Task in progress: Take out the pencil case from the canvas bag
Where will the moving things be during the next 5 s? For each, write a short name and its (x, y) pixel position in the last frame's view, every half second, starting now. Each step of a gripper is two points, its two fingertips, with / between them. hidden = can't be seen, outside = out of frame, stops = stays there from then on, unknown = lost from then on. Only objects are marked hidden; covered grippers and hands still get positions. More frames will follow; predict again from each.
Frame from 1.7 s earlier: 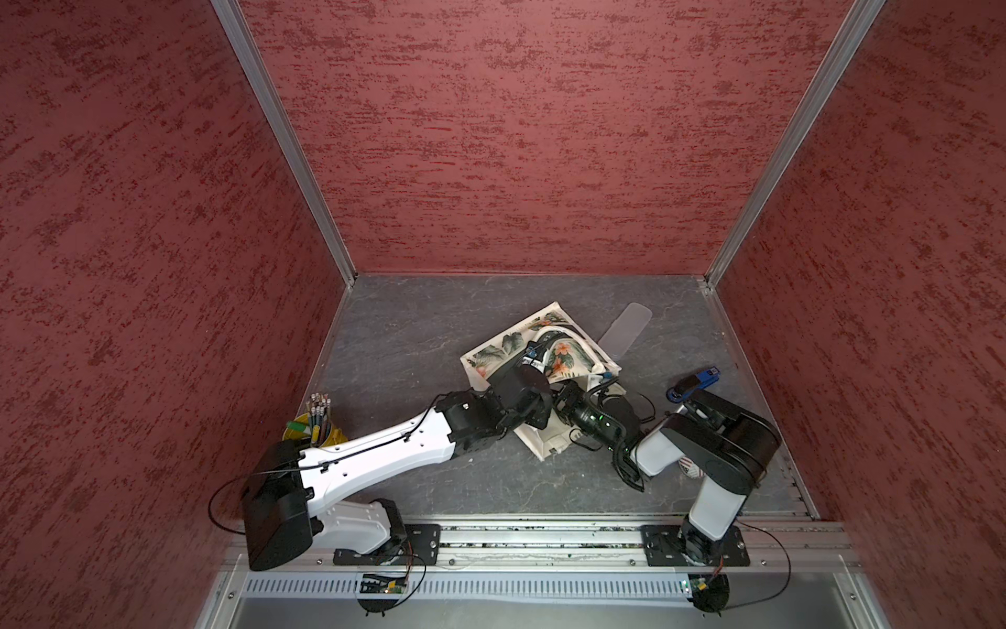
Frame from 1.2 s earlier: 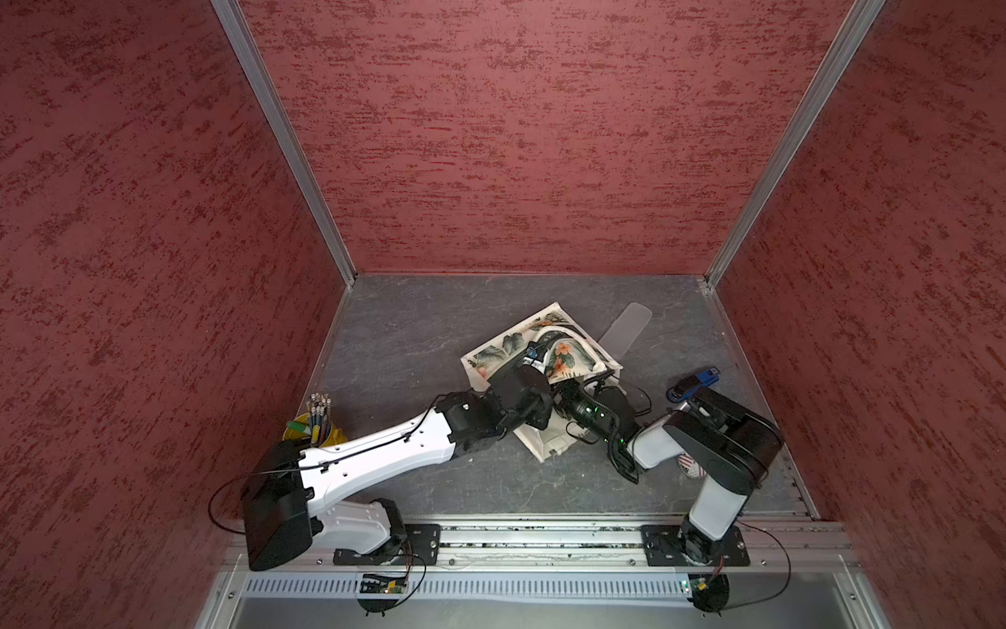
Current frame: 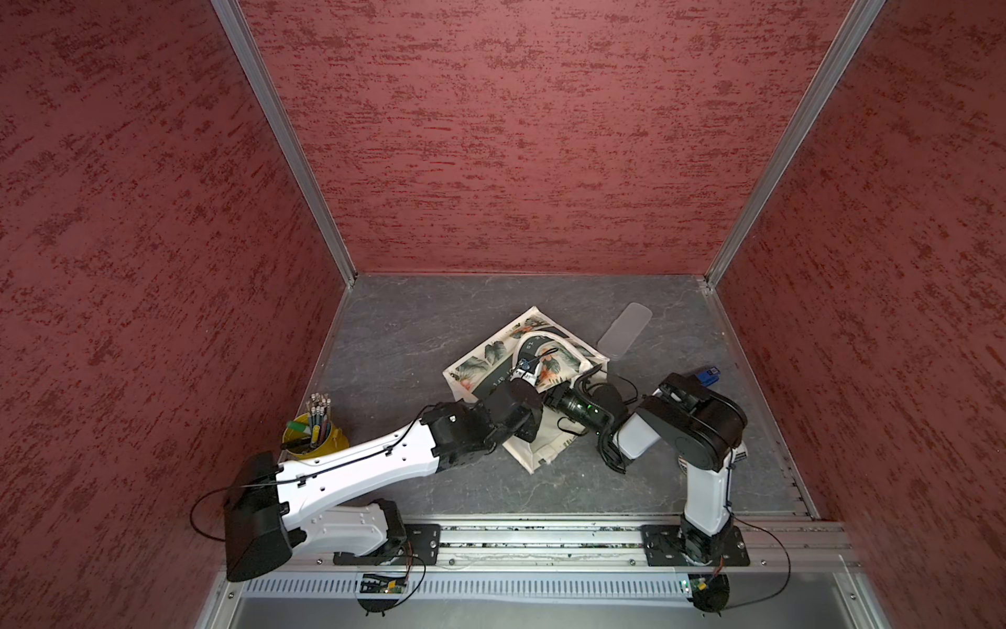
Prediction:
robot's right gripper: (525, 371)/(529, 377) (522, 399)/(526, 403) (520, 404)/(525, 411) (541, 408)/(547, 416) (548, 405)/(555, 416) (547, 397)/(553, 417) (525, 375)/(543, 396) (529, 385)/(547, 404) (539, 393)/(553, 408) (544, 391)/(556, 403) (552, 393)/(564, 403)

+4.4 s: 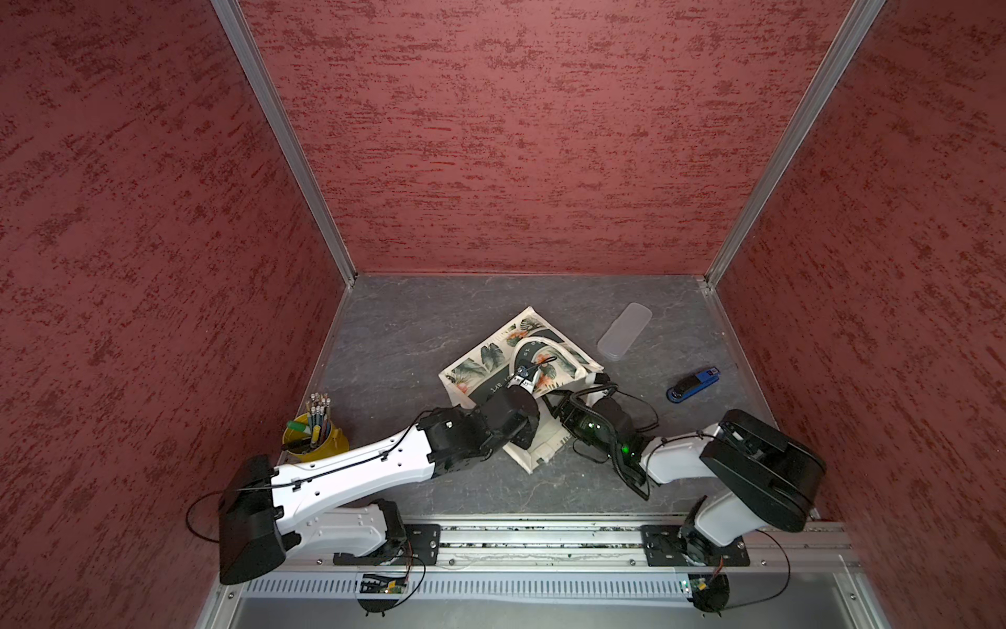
floral canvas bag: (523, 384) (524, 384) (522, 382) (506, 378) (500, 381) (499, 385) (510, 375) (519, 370) stops
translucent plastic pencil case: hidden hidden (573, 404) (600, 396) (611, 390) (617, 392) (622, 398) (623, 395) (633, 387) (647, 381) (647, 381)
robot's left gripper: (529, 406)/(532, 408) (529, 404)/(532, 406) (527, 397)/(531, 398) (506, 392)/(509, 393) (495, 393)/(498, 394) (495, 397)/(498, 399) (513, 386)/(516, 387) (524, 385)/(527, 387) (517, 390)/(520, 391) stops
robot's right gripper: (543, 392)/(555, 404) (549, 393)/(561, 403) (569, 388)/(581, 398) (586, 382)/(598, 393) (596, 375)/(609, 387) (602, 379)/(616, 392) (608, 386)/(622, 400) (604, 389)/(621, 403) (621, 366)/(643, 382) (640, 363)/(664, 379) (641, 369)/(666, 384)

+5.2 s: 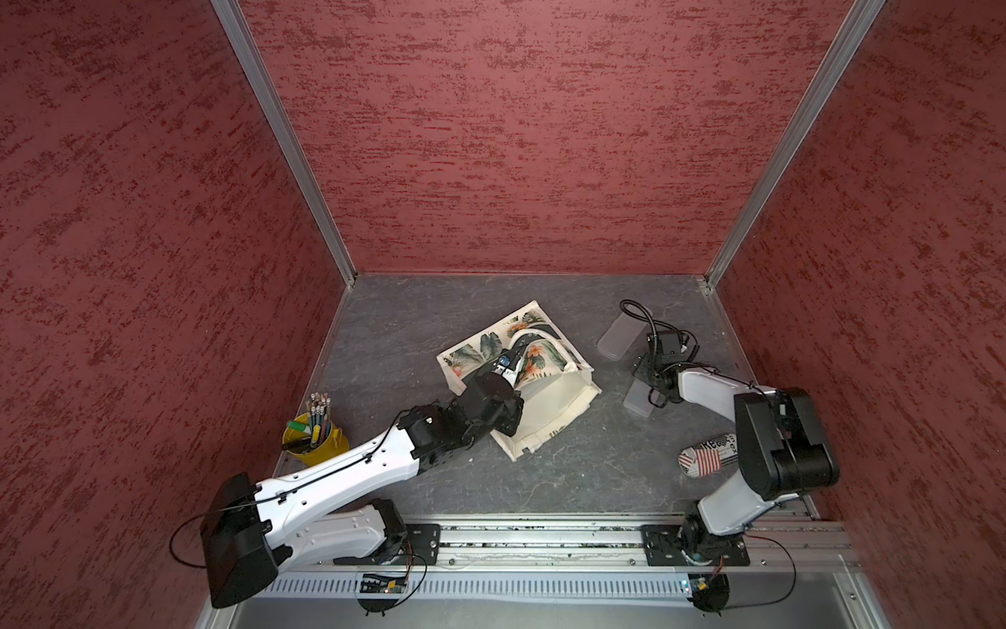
robot's left gripper: (516, 393)/(520, 395) (517, 394)/(520, 395) (517, 394)/(520, 395) (516, 393)/(519, 395) (520, 394)/(523, 396) (527, 392)/(530, 394) (528, 387)/(531, 389) (531, 387)/(534, 388) stops
robot's right gripper: (638, 365)/(665, 381) (634, 352)/(664, 372) (632, 353)/(659, 374) (600, 361)/(625, 376) (591, 382)/(614, 393) (592, 383)/(613, 391) (586, 397)/(607, 401) (575, 405)/(592, 407) (558, 420)/(573, 417) (545, 424)/(565, 430) (546, 393)/(559, 408)

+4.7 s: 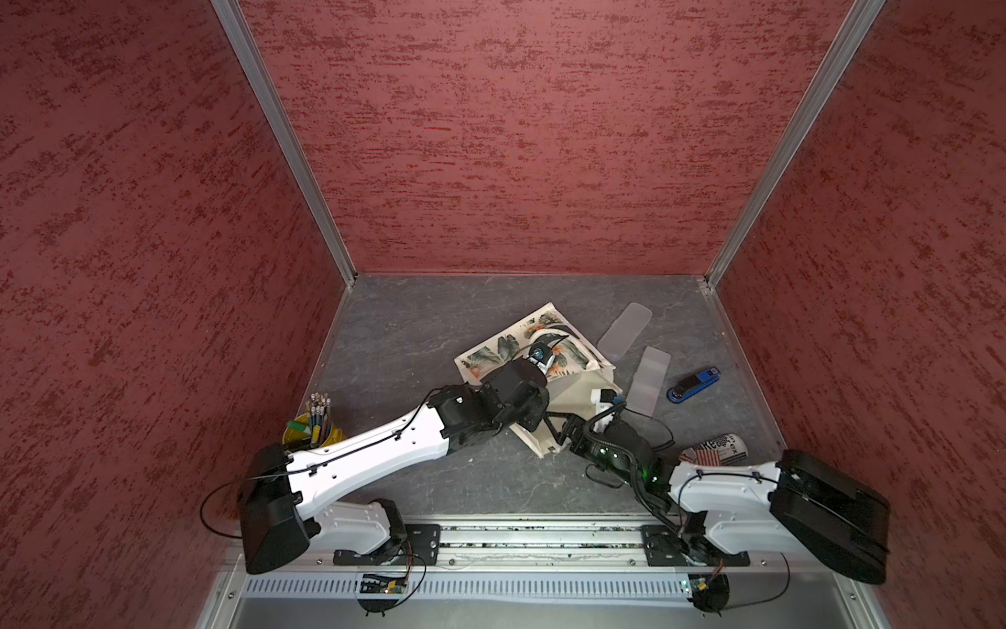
robot's right gripper: (544, 415)/(562, 426) (541, 388)/(551, 403) (536, 384)/(544, 399) (535, 383)/(544, 398) (539, 379)/(547, 393) (538, 376)/(545, 390) (534, 366)/(540, 380) (527, 361)/(532, 375) (526, 367)/(529, 372) (537, 384)/(540, 386) (552, 405)/(554, 406)

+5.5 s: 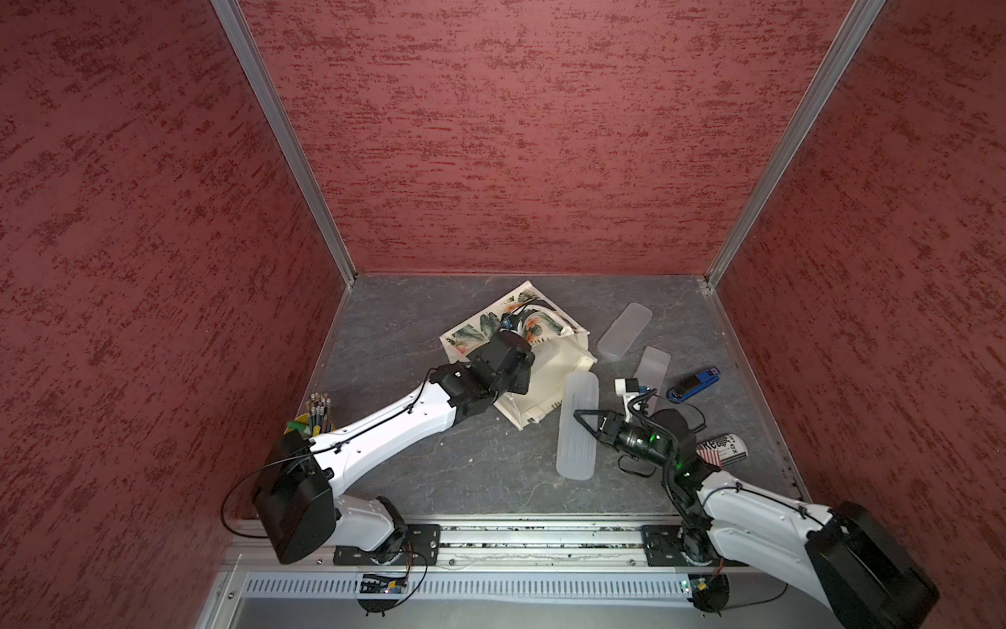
floral canvas bag: (520, 354) (493, 364) (490, 369) (487, 373) (487, 376) (487, 376) (487, 377) (487, 377) (491, 380) stops
translucent plastic pencil case: (578, 425) (588, 392) (590, 352) (590, 320) (588, 316) (583, 319) stops
robot's left gripper: (516, 361)/(519, 362) (470, 368)/(473, 368) (465, 380)/(469, 380) (468, 384)/(471, 384) (472, 389)/(476, 389) (475, 388)/(478, 388) (474, 388)/(477, 388) (472, 390)/(475, 390) (481, 396)/(484, 396) stops
robot's right gripper: (574, 414)/(576, 415) (585, 379)/(587, 382) (593, 327)/(595, 331) (592, 311)/(595, 315) (589, 307)/(592, 312) (588, 303)/(595, 316) (596, 284)/(607, 306) (603, 324)/(614, 344) (612, 364)/(625, 378) (600, 410)/(611, 421) (570, 426)/(584, 429)

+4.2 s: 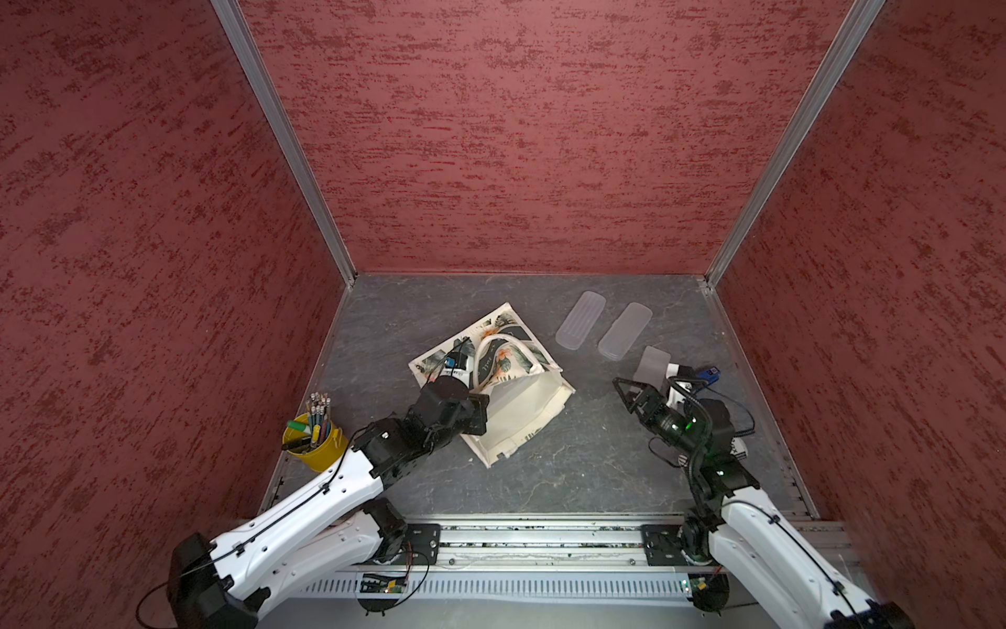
floral canvas bag: (494, 382) (494, 383) (495, 383) (497, 385) (498, 385) (498, 387) (498, 388) (498, 390) (497, 389) (483, 385) (471, 385)
robot's right gripper: (612, 382)/(624, 395) (589, 421)/(602, 429) (556, 426)/(570, 423) (520, 444)/(539, 437) (498, 438)/(520, 437) (495, 411)/(512, 419) (495, 404)/(509, 414) (498, 401)/(509, 412) (500, 399)/(510, 411) (487, 387)/(499, 401) (481, 381)/(492, 391)

